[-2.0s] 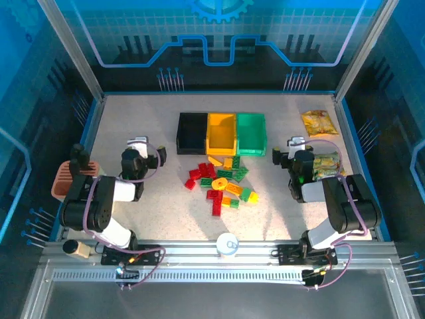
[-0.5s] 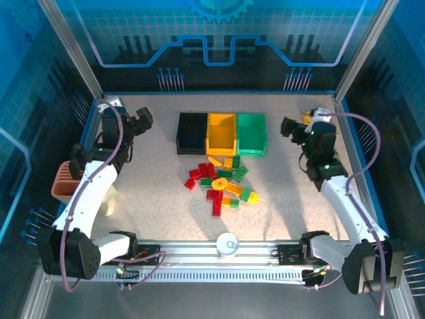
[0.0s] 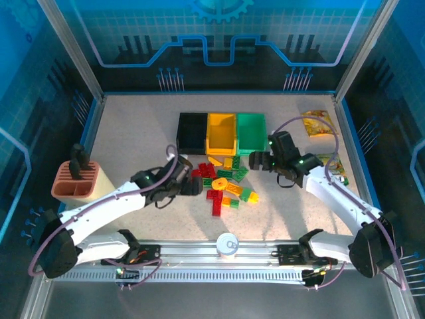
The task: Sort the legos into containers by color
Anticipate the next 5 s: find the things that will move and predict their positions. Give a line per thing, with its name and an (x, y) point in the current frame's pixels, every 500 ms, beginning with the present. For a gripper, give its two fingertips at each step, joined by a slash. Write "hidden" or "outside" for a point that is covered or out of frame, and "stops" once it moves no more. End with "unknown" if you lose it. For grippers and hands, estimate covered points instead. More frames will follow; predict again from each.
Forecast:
long red lego brick: (216, 207) (216, 207) (216, 207) hidden hidden hidden hidden hidden hidden (197, 141) (197, 141)
robot's left gripper: (177, 182)/(197, 183) (194, 206)/(212, 209) (206, 205)/(223, 208) (212, 206)/(224, 208) (211, 208)/(218, 209) (199, 188)/(206, 188) (186, 141)/(192, 140) (188, 130)/(195, 129) (178, 135)/(194, 133) (176, 179)/(191, 178) (180, 186)/(193, 185)
robot's right gripper: (255, 159)/(279, 160) (253, 186)/(274, 185) (254, 194)/(274, 193) (252, 195)/(272, 194) (251, 192)/(270, 192) (253, 196)/(272, 196) (253, 197)/(271, 198) (253, 200)/(271, 200) (251, 200)/(269, 200) (239, 198)/(258, 195) (237, 200)/(255, 197)

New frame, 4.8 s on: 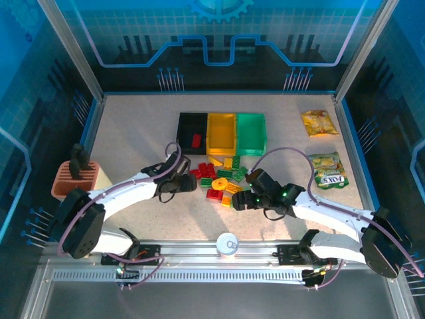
robot's left gripper: (178, 184)/(192, 183) (184, 185)/(195, 184) (187, 186)/(195, 186) (185, 179)/(193, 179) (186, 150)/(193, 149) (192, 135)/(200, 135) (188, 138)/(201, 138) (182, 133)/(198, 132) (182, 165)/(197, 165) (187, 173)/(201, 173) (190, 175)/(199, 175)
robot's right gripper: (236, 200)/(255, 197) (238, 200)/(256, 197) (238, 200)/(256, 197) (238, 201)/(257, 198) (240, 203)/(259, 200) stops

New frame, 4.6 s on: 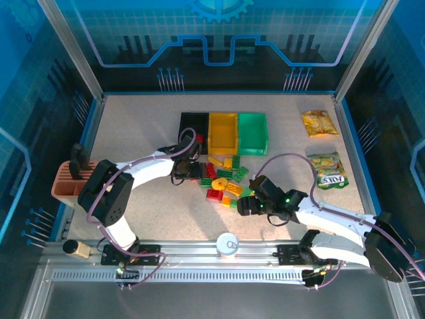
square red lego brick: (195, 174) hidden hidden hidden hidden (194, 129) stops
robot's left gripper: (187, 174)/(201, 174) (190, 175)/(198, 174) (186, 151)/(195, 150) (185, 128)/(193, 126) (180, 120)/(196, 117) (181, 133)/(198, 132) (194, 175)/(209, 177) (201, 191)/(217, 195) (204, 192)/(219, 195) stops

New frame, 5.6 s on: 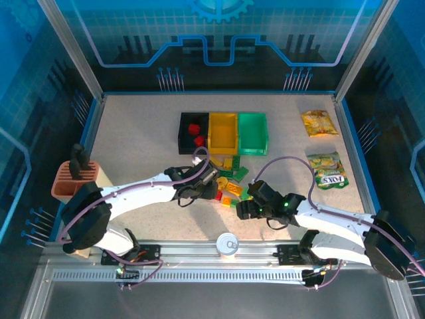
long red lego brick: (214, 195) hidden hidden hidden hidden hidden (191, 142) hidden hidden hidden hidden
robot's left gripper: (200, 188)/(212, 190) (202, 191)/(219, 194) (205, 191)/(221, 195) (205, 193)/(220, 197) (204, 189)/(217, 191) (187, 147)/(200, 146) (183, 132)/(196, 130) (176, 129)/(196, 127) (186, 161)/(202, 161) (193, 173)/(208, 174) (197, 171)/(210, 171)

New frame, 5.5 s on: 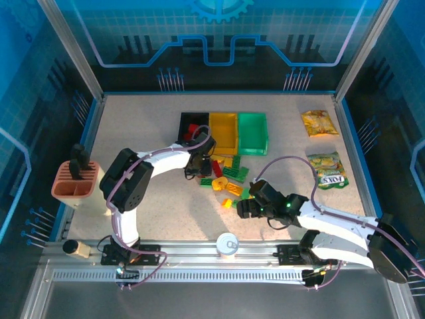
red lego brick: (203, 170) hidden hidden hidden hidden (190, 132) (190, 132) (190, 132) hidden hidden hidden
narrow red lego brick: (216, 169) (216, 169) (216, 169) (216, 169) (216, 169) (216, 169) (216, 169) (215, 169) hidden hidden (195, 135)
robot's left gripper: (197, 172)/(206, 172) (192, 164)/(199, 164) (184, 136)/(190, 135) (180, 133)/(198, 130) (193, 147)/(210, 147) (206, 166)/(220, 167) (210, 170)/(221, 171) (210, 172)/(215, 172) (200, 158)/(205, 158) (187, 143)/(192, 142) (183, 134)/(200, 132)

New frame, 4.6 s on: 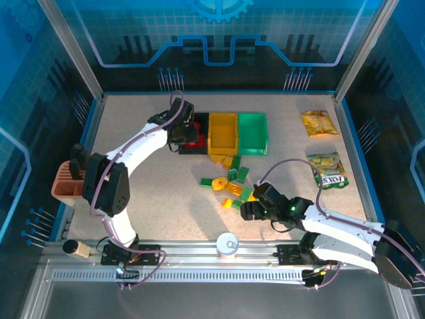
round yellow lego piece: (220, 183) (220, 183) (220, 183) hidden hidden hidden (218, 183) hidden hidden hidden (221, 131)
dark green lego brick: (232, 175) (232, 175) (232, 175) hidden hidden hidden hidden hidden hidden hidden (220, 171)
robot's left gripper: (188, 138)/(193, 137) (182, 133)/(200, 131) (173, 149)/(191, 148) (155, 180)/(173, 179) (145, 183)/(164, 181) (142, 183)/(161, 182) (141, 183)/(160, 182) (141, 183)/(160, 182) (141, 183)/(160, 182) (142, 183)/(161, 182) (155, 187)/(173, 188)
robot's right gripper: (245, 209)/(263, 206) (247, 208)/(266, 206) (243, 203)/(262, 200) (225, 189)/(245, 183) (208, 189)/(226, 181) (212, 191)/(229, 183) (214, 189)/(229, 181) (215, 187)/(226, 181) (215, 163)/(227, 158) (219, 137)/(231, 133) (221, 145)/(239, 140)

